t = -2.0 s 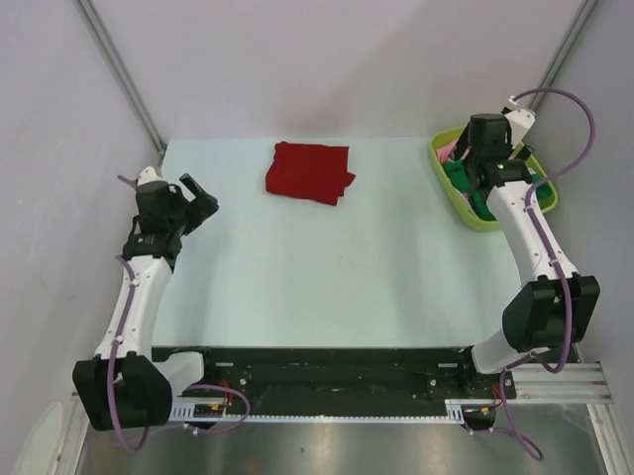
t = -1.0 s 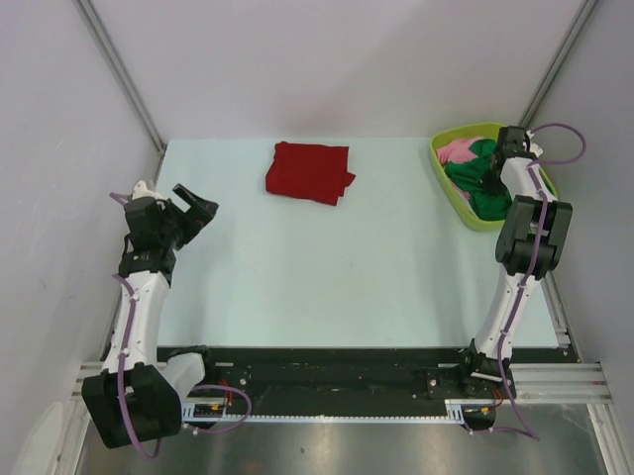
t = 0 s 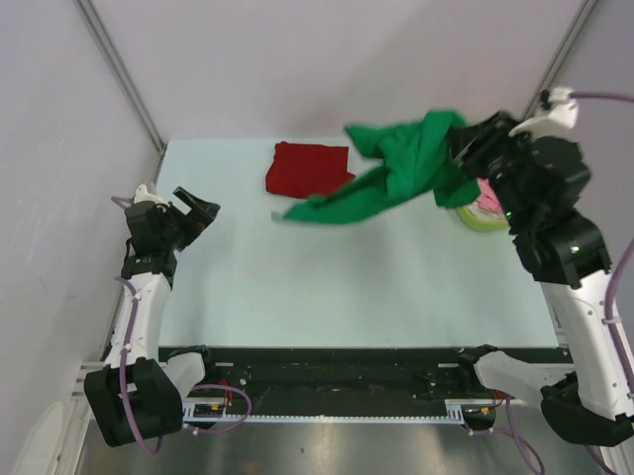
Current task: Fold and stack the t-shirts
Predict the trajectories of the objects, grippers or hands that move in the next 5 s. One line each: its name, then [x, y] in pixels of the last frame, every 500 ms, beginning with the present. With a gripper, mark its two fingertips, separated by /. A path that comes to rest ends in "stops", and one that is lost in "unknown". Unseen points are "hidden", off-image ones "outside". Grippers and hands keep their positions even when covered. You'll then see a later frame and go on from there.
green t-shirt: [400, 170] [372, 269] [366, 290] [366, 290] [366, 290] [366, 290] [366, 290] [366, 290] [366, 290] [371, 262] [376, 236]
robot's left gripper: [197, 227]/[216, 206] [243, 222]/[267, 212] [282, 278]/[308, 276] [280, 301]/[302, 296] [286, 303]/[308, 299] [295, 303]/[317, 300] [317, 306]/[330, 306] [312, 304]/[334, 303] [320, 308]/[320, 308] [306, 233]/[306, 233] [263, 200]/[263, 200]
robot's right gripper: [447, 127]/[460, 132] [406, 216]/[442, 225] [355, 251]/[389, 248] [325, 276]/[350, 268] [334, 277]/[346, 273] [344, 273]/[344, 273] [362, 245]/[362, 245] [370, 250]/[370, 250] [372, 252]/[372, 252] [416, 212]/[416, 212] [515, 160]/[515, 160]

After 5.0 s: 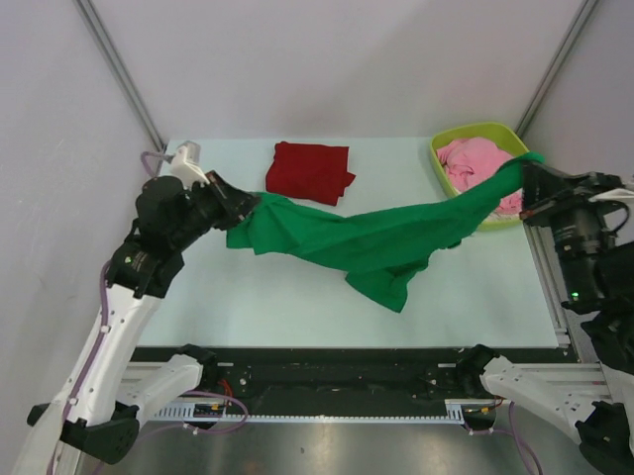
green t-shirt: [376, 234] [388, 212] [386, 225] [382, 241] [370, 271] [357, 301] stops
robot's left gripper: [258, 196]/[259, 196] [253, 139]/[253, 139] [253, 136]/[253, 136] [219, 188]/[219, 188] [263, 235]/[263, 235] [261, 269]/[275, 248] [263, 272]/[286, 259] [256, 305]/[283, 296] [278, 287]/[305, 291] [267, 284]/[294, 294] [269, 289]/[294, 298]
robot's right gripper: [524, 157]/[524, 157] [550, 122]/[550, 122] [536, 115]/[536, 115] outside [460, 161]/[460, 161] [432, 173]/[432, 173] [425, 174]/[425, 174] [425, 175]/[425, 175] [427, 190]/[427, 190] stops

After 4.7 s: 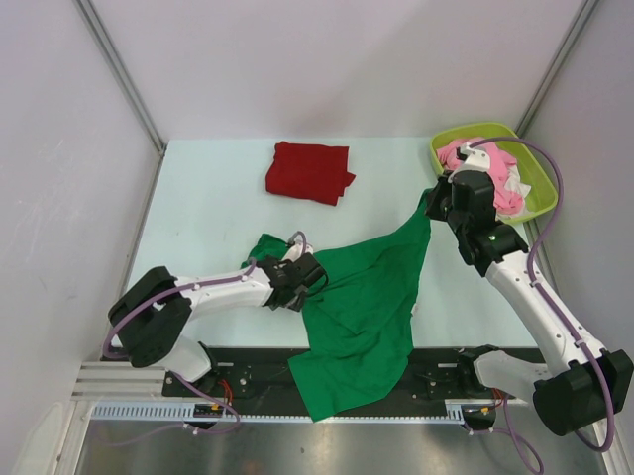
green t-shirt: [357, 304] [357, 304] [357, 304] [357, 304] [358, 303] [369, 283] [338, 317] [359, 335] [365, 319] [355, 294] [336, 267]
robot's left gripper: [263, 288]/[289, 298] [273, 287]/[297, 295] [278, 288]/[293, 291] [276, 298]/[284, 299] [278, 292]/[278, 292] [229, 217]/[229, 217] [113, 240]/[113, 240] [231, 205]/[231, 205] [269, 241]/[269, 241] [260, 199]/[260, 199] [247, 184]/[248, 183]
robot's right gripper: [429, 195]/[429, 195] [428, 195]/[428, 195] [427, 197]/[427, 197] [425, 197]/[425, 197] [436, 195]/[436, 195] [502, 171]/[502, 171] outside [542, 150]/[542, 150] [453, 170]/[453, 170] [442, 161]/[442, 161] [428, 143]/[428, 143]

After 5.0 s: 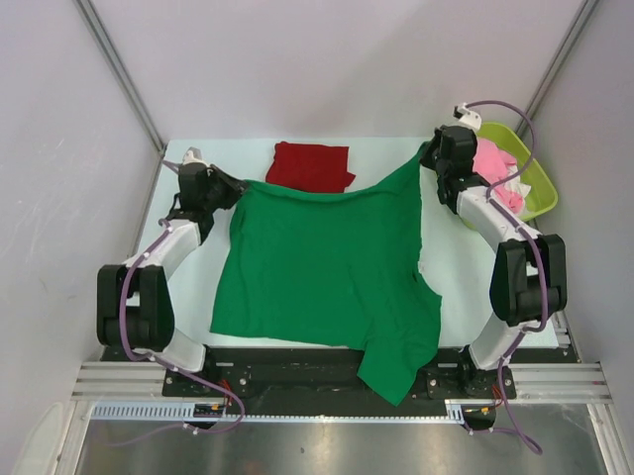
green t-shirt: [335, 265] [410, 263] [480, 262] [465, 258] [316, 262] [349, 254] stops
robot's left gripper: [248, 184]/[248, 184] [227, 156]/[230, 155] [194, 154]/[197, 156] [254, 205]/[256, 204] [246, 202]/[249, 202] [258, 219]/[265, 218] [317, 283]/[342, 298] [334, 269]/[355, 297] [340, 281]/[353, 309] [337, 287]/[347, 309] [339, 282]/[349, 305]
robot's right gripper: [427, 146]/[427, 146] [458, 107]/[458, 107] [573, 123]/[573, 123] [436, 107]/[436, 107] [321, 139]/[321, 139] [432, 137]/[432, 137] [414, 155]/[414, 155] [413, 167]/[413, 167] [416, 174]/[416, 174] stops

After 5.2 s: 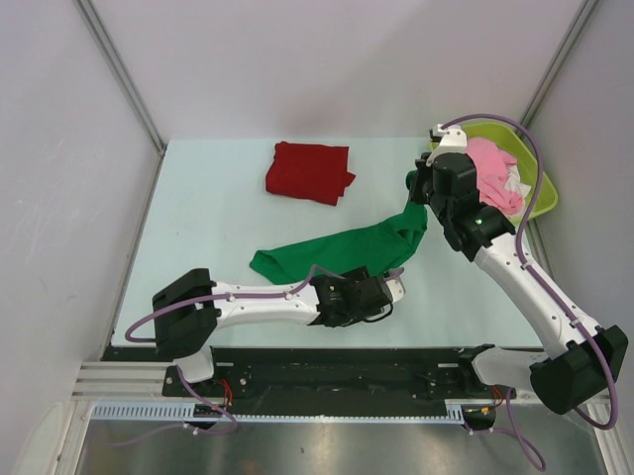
green t-shirt: [351, 256] [351, 256] [351, 256] [351, 256] [357, 250] [370, 239] [375, 283] [366, 312] [349, 288] [336, 263] [334, 253]
robot's left gripper: [341, 284]/[350, 306] [339, 289]/[347, 306] [342, 298]/[344, 301] [342, 294]/[342, 294] [309, 227]/[309, 227] [121, 185]/[121, 185] [139, 159]/[139, 159] [267, 220]/[267, 220] [246, 176]/[246, 176] [244, 175]/[244, 175] [227, 151]/[227, 151]
robot's right gripper: [414, 177]/[414, 177] [414, 177]/[414, 177] [414, 177]/[414, 177] [415, 177]/[415, 177] [451, 164]/[451, 164] outside [625, 94]/[625, 94] [446, 172]/[446, 172] [450, 166]/[450, 166] [434, 155]/[434, 155] [415, 96]/[418, 97]

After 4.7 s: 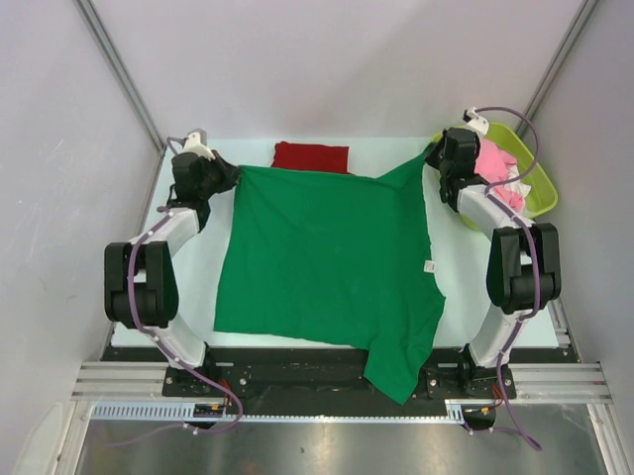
green t-shirt: [335, 257] [333, 249] [332, 243] stops
robot's left gripper: [239, 169]/[239, 169] [219, 165]/[238, 153] [209, 175]/[230, 158] [215, 183]/[235, 166] [219, 186]/[238, 170] [220, 188]/[239, 171] [217, 191]/[237, 174] [236, 240]/[260, 225] [232, 304]/[257, 285] [218, 326]/[240, 304] [220, 311]/[237, 295]
robot's right gripper: [432, 147]/[432, 147] [383, 106]/[410, 117] [410, 147]/[437, 159] [390, 155]/[414, 165] [373, 158]/[395, 168] [385, 166]/[410, 177] [392, 172]/[419, 182] [388, 186]/[421, 194] [389, 271]/[422, 275] [381, 278]/[415, 281] [383, 278]/[416, 281]

